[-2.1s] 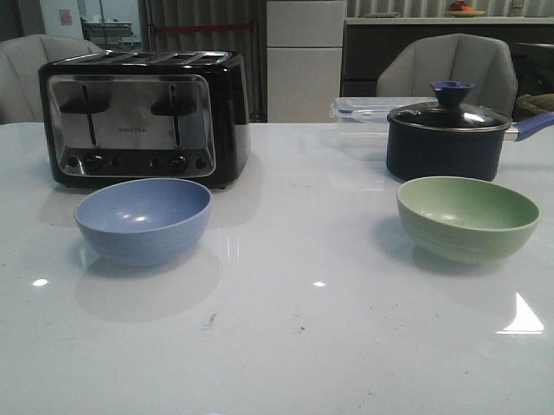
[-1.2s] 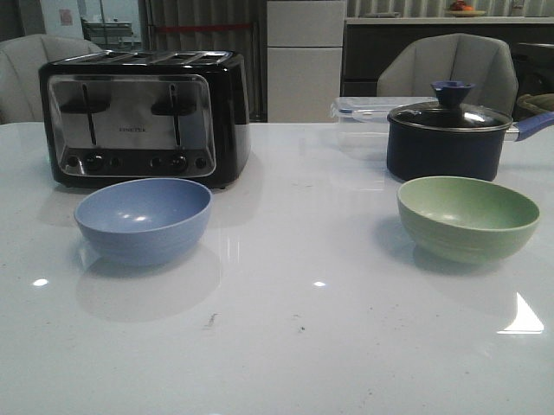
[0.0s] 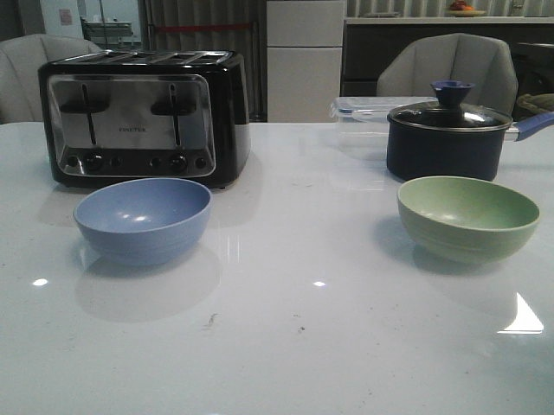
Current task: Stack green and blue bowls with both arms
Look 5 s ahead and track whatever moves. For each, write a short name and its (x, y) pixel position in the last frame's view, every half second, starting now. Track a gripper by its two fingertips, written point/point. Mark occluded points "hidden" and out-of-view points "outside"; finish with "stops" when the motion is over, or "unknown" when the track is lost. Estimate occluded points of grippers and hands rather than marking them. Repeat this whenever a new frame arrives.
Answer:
green bowl: (468, 219) (468, 219) (469, 219) (470, 219) (472, 215) (350, 184) (269, 255) stops
robot's left gripper: outside outside outside outside outside outside outside outside outside outside (38, 186)/(97, 192)
robot's right gripper: outside outside outside (511, 218)/outside (519, 215)/(538, 216) (395, 173)/(412, 172) (316, 239)/(333, 237) (315, 170)/(352, 165) (410, 119)/(453, 109) (495, 129)/(538, 116) (495, 129)/(538, 116)

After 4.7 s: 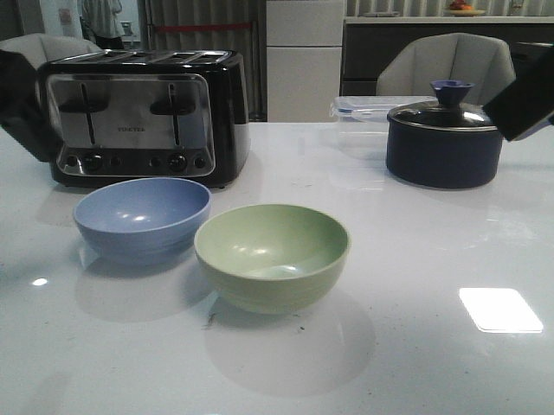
blue bowl: (143, 221) (143, 221) (185, 195) (227, 169) (274, 189) (271, 230) stops
robot's left gripper: outside/(38, 162) (72, 201)/(115, 205) (92, 206)/(103, 207) (134, 107)/(145, 108) (221, 157)/(232, 159) (220, 193)/(247, 200) (145, 71)/(179, 78) outside outside outside outside
robot's right gripper: (495, 129)/(538, 116) (495, 129)/(538, 116) (495, 129)/(538, 116) (495, 129)/(538, 116) (495, 129)/(538, 116) (495, 129)/(538, 116) (495, 129)/(538, 116) (495, 129)/(538, 116) (495, 129)/(538, 116) (509, 125)/(526, 120) (511, 127)/(528, 122)

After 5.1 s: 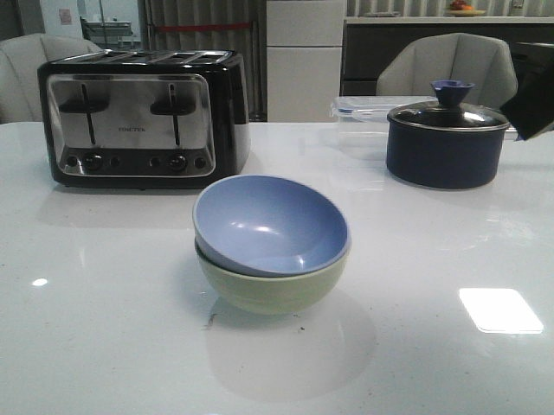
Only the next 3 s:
robot's right gripper: (511, 127)/(528, 122) (511, 128)/(528, 122) (512, 129)/(529, 124) (513, 130)/(529, 124) outside outside outside

